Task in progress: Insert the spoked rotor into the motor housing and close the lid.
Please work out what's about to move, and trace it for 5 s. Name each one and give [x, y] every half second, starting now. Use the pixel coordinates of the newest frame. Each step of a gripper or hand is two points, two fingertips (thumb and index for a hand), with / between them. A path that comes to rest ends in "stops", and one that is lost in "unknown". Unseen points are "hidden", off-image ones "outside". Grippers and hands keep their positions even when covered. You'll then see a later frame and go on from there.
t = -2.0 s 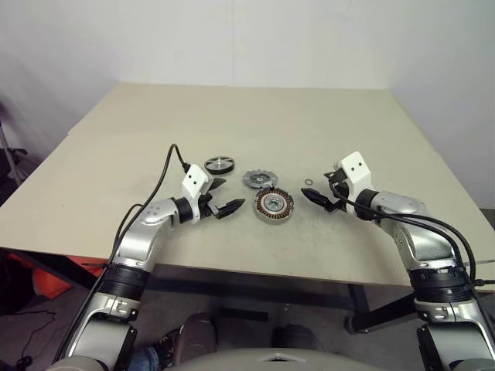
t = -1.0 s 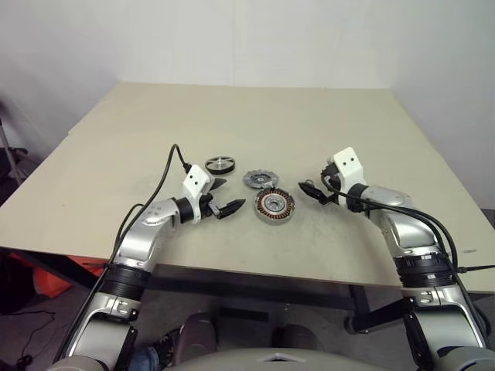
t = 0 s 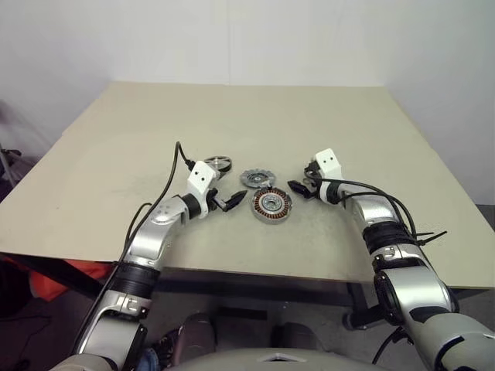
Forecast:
small metal ring: [307, 182] [309, 180] [311, 177] [309, 177] [307, 176] [304, 175] [302, 175] [287, 181] [269, 203] stops
right gripper: [288, 182]/[306, 171] [298, 181]/[310, 174] [309, 180]/[314, 178] [308, 180]/[312, 178] [301, 179]/[307, 176] [298, 178]/[303, 175] [299, 177]/[303, 175] [285, 183]/[289, 180] [270, 205]/[273, 201] [267, 206]/[270, 203] [265, 204]/[269, 202]

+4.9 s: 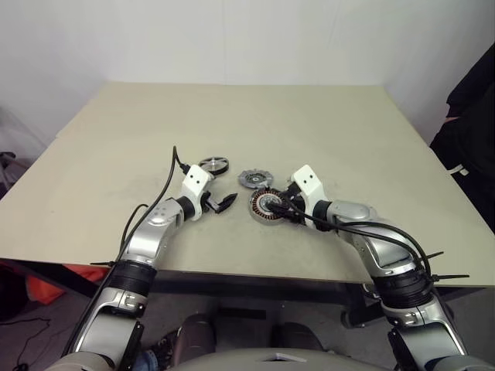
small metal ring: [268, 203] [268, 203] [268, 203] hidden [271, 203] [272, 204] [277, 204] [280, 205] [279, 205] stops
spoked rotor: [214, 165] [214, 165] [214, 165] [214, 166] [215, 166] [218, 166] [222, 166] [227, 167] [227, 167] [226, 166] [243, 154]
motor housing with copper coils: [269, 206] [269, 206] [269, 206] [269, 206] [270, 206] [272, 207] [277, 207] [280, 208] [279, 208] stops
gray metal lid: [255, 179] [255, 179] [255, 179] [255, 179] [257, 179] [259, 179] [264, 180] stops
left gripper: [217, 175]/[237, 193] [216, 175]/[237, 193] [215, 175]/[236, 193] [214, 176]/[235, 194] [201, 171]/[222, 177] [201, 168]/[218, 163] [211, 167]/[220, 162] [218, 168]/[221, 163] [219, 172]/[222, 168] [220, 173]/[222, 169] [232, 165]/[234, 159]
right gripper: [265, 205]/[269, 202] [266, 203]/[270, 201] [269, 196]/[272, 193] [266, 197]/[270, 195] [272, 183]/[277, 181] [280, 169]/[285, 167] [283, 166]/[288, 164] [291, 163]/[296, 162] [321, 172]/[327, 168] [336, 178]/[341, 172] [350, 191]/[354, 181]

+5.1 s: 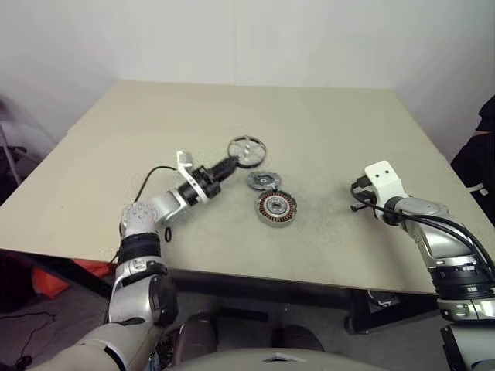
spoked rotor: [247, 151] [282, 195] [283, 198] [282, 199] [283, 199] [272, 203] [275, 204] [275, 202] [240, 201] [218, 222] [217, 224]
left gripper: [235, 163]/[237, 157] [271, 199]/[273, 195] [269, 199]/[271, 194] [252, 208]/[255, 202] [227, 195]/[230, 191] [214, 189]/[217, 185] [217, 191]/[220, 187] [217, 191]/[220, 187] [216, 192]/[219, 188] [216, 192]/[219, 188] [205, 190]/[208, 186]
right gripper: [353, 195]/[357, 183] [357, 196]/[360, 183] [357, 193]/[360, 180] [349, 172]/[353, 161] [294, 193]/[299, 185] [271, 206]/[279, 194] [275, 203]/[282, 193] [281, 199]/[287, 189] [305, 180]/[314, 177] [310, 186]/[319, 182] [311, 193]/[317, 189]
human hand: outside outside outside outside [394, 114]/[371, 125] [317, 177]/[263, 173] [288, 186]/[252, 200] [288, 186]/[254, 201] [263, 199]/[220, 202] [240, 224]/[206, 221] [367, 154]/[348, 162]

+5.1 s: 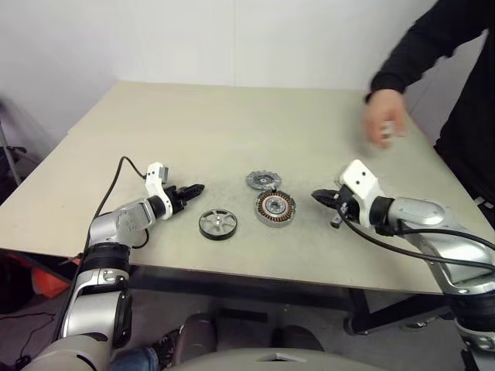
spoked rotor: [218, 224] [218, 225] [215, 227] [213, 226] [215, 223] [212, 225] [213, 224] [216, 223] [219, 221] [226, 215] [249, 197]
left gripper: [202, 189]/[205, 185] [209, 210]/[212, 207] [208, 237]/[211, 232] [207, 231]/[211, 226] [198, 229]/[202, 223] [198, 237]/[202, 232] [199, 236]/[203, 231] [206, 231]/[210, 226] [214, 227]/[217, 221] [222, 219]/[226, 214] [244, 201]/[248, 195]
right gripper: [311, 195]/[316, 191] [306, 211]/[310, 201] [307, 209]/[311, 199] [307, 206]/[312, 197] [305, 207]/[310, 197] [307, 205]/[312, 196] [308, 203]/[312, 194] [307, 202]/[312, 192] [307, 200]/[312, 191] [314, 208]/[319, 199] [323, 225]/[328, 216]
human hand: [400, 134]/[384, 147] [488, 161]/[481, 158] outside [489, 159]/[483, 159] [489, 161]/[483, 160] [489, 161]/[483, 160] [488, 162]/[481, 160] outside outside outside outside

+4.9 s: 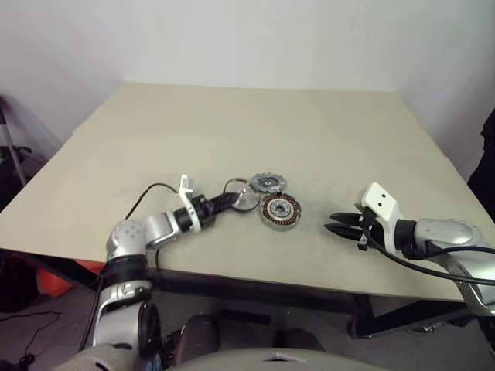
spoked rotor: [241, 196] [282, 203] [284, 199] [292, 207] [288, 207] [276, 209] [263, 224] [260, 227] [260, 227] [259, 227] [266, 227]
motor housing with copper coils: [281, 212] [284, 213] [285, 213] [285, 213] [283, 213] [276, 215] [270, 229] [268, 233] stops
gray metal lid: [268, 183] [271, 183] [272, 184] [271, 184] [270, 184] [275, 188] [304, 228] [310, 237] stops
left gripper: [236, 199]/[240, 194] [276, 206]/[280, 200] [278, 202]/[282, 196] [287, 211]/[291, 206] [282, 211]/[286, 206] [271, 205]/[274, 198] [258, 205]/[262, 199] [240, 201]/[244, 195] [216, 196]/[220, 189] [211, 200]/[214, 194] [212, 200]/[216, 195]
right gripper: [323, 225]/[329, 216] [319, 226]/[325, 216] [320, 224]/[326, 215] [320, 223]/[326, 214] [317, 221]/[323, 212] [316, 221]/[322, 212] [313, 219]/[318, 209] [297, 217]/[300, 207] [274, 214]/[274, 202] [262, 226]/[262, 213] [275, 231]/[275, 220]

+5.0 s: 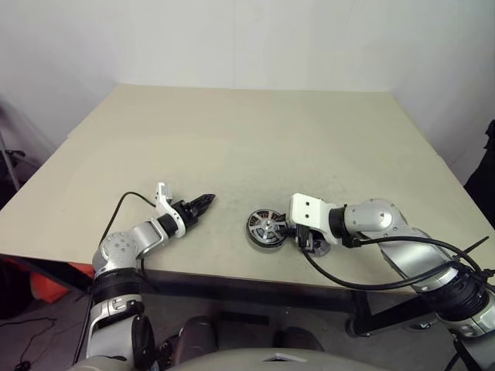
spoked rotor: [266, 227] [265, 226] [264, 226] [263, 226] [262, 226] [261, 226] [262, 223] [267, 208] [273, 202] [277, 201] [278, 202]
motor housing with copper coils: [267, 233] [266, 232] [265, 232] [264, 231] [263, 231] [262, 231] [262, 231] [263, 229] [289, 215] [332, 193] [348, 196]
gray metal lid: [311, 236] [309, 235] [308, 235] [307, 235] [305, 235] [305, 235] [305, 234] [304, 232] [324, 217] [358, 193] hidden
right gripper: [275, 231]/[275, 220] [264, 215]/[264, 202] [263, 221]/[264, 209] [262, 228]/[264, 216] [261, 227]/[264, 217] [262, 226]/[264, 217] [264, 223]/[265, 215] [268, 208]/[269, 199] [273, 202]/[275, 194] [278, 201]/[280, 192] [279, 202]/[281, 192]
human hand: outside outside outside [492, 145]/[481, 152] [461, 133]/[449, 149] [343, 152]/[331, 166] [282, 198]/[267, 202] [283, 207]/[264, 209] [304, 199]/[286, 200] [337, 185]/[323, 185] [353, 191]/[338, 190]

